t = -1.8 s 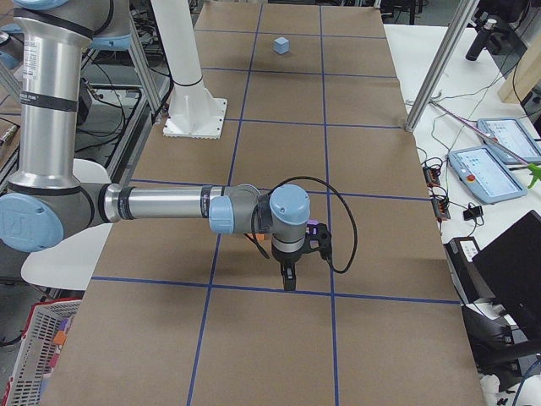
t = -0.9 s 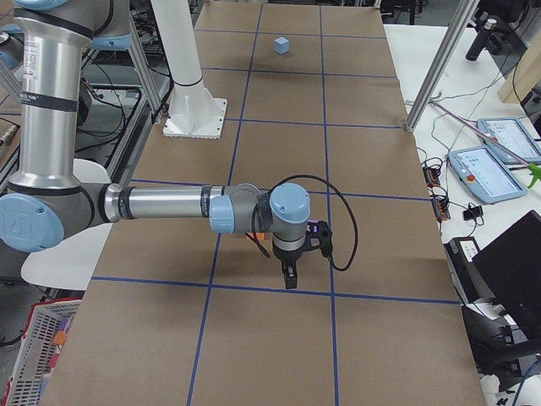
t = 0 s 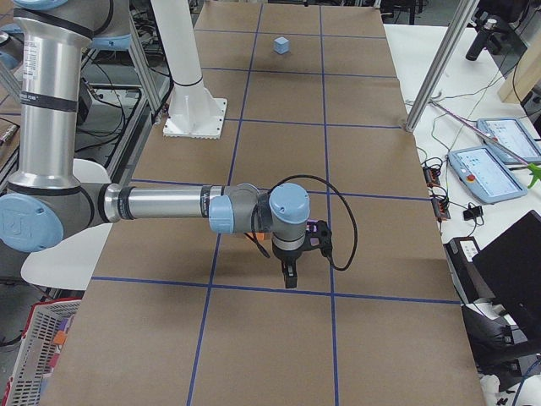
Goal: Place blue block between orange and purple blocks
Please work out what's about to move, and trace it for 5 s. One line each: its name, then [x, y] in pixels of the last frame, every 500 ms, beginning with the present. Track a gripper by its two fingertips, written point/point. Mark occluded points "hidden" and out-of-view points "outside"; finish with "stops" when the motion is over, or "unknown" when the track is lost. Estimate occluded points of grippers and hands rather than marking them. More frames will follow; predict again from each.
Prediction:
light blue block: [281, 46] [281, 46] [281, 46] [281, 46] [284, 47] [290, 51] [293, 63] [289, 91] [289, 110] [289, 119] [289, 119]
robot's left gripper: [315, 3]/[306, 9] [298, 29]/[287, 33] [288, 37]/[277, 42] [285, 42]/[274, 46] [283, 45]/[275, 49] [286, 50]/[280, 53] [297, 60]/[291, 63] [289, 88]/[286, 93] [287, 112]/[286, 119] [288, 112]/[287, 123] [296, 90]/[292, 100]
robot's right gripper: [285, 253]/[289, 282] [285, 254]/[289, 283] [284, 254]/[289, 283] [285, 254]/[289, 283] [285, 254]/[290, 283] [287, 253]/[291, 282] [288, 252]/[292, 282] [290, 252]/[294, 281] [292, 250]/[296, 279] [298, 245]/[304, 274] [313, 208]/[319, 234]

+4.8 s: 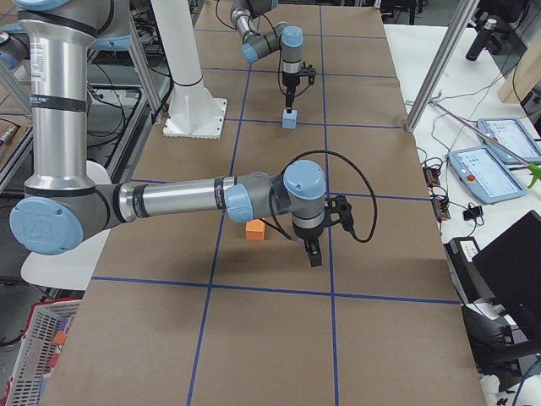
light blue block: [289, 119] [289, 119] [289, 119] [289, 119] [289, 119] [289, 119] [291, 119] [296, 117] [302, 132] [309, 160] [300, 192]
robot's left gripper: [291, 104]/[289, 114] [306, 71]/[300, 80] [333, 33]/[325, 42] [333, 10]/[327, 19] outside/[319, 3] outside/[313, 1] outside/[310, 2] outside/[305, 2] stops
robot's right gripper: [307, 232]/[314, 260] [317, 173]/[320, 197] [313, 122]/[312, 141] [303, 101]/[301, 117] [294, 100]/[292, 114] [289, 106]/[287, 119] [289, 113]/[288, 125] [292, 115]/[292, 124] [309, 114]/[308, 124] [311, 151]/[311, 162] [296, 196]/[296, 210]

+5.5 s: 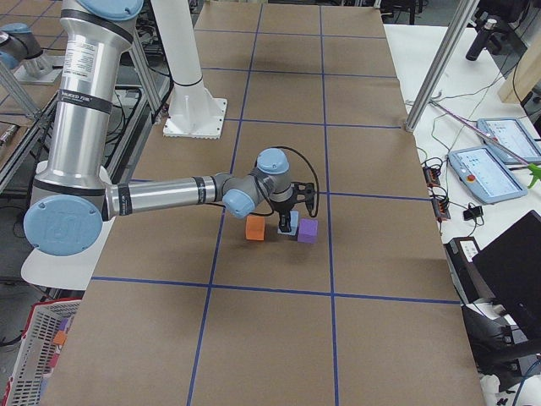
robot's right gripper: [289, 216]/[288, 230] [285, 217]/[284, 230] [282, 219]/[281, 232] [283, 221]/[282, 234] [282, 216]/[282, 235] [290, 214]/[291, 236] [289, 243]/[293, 268] [282, 256]/[285, 284] stops

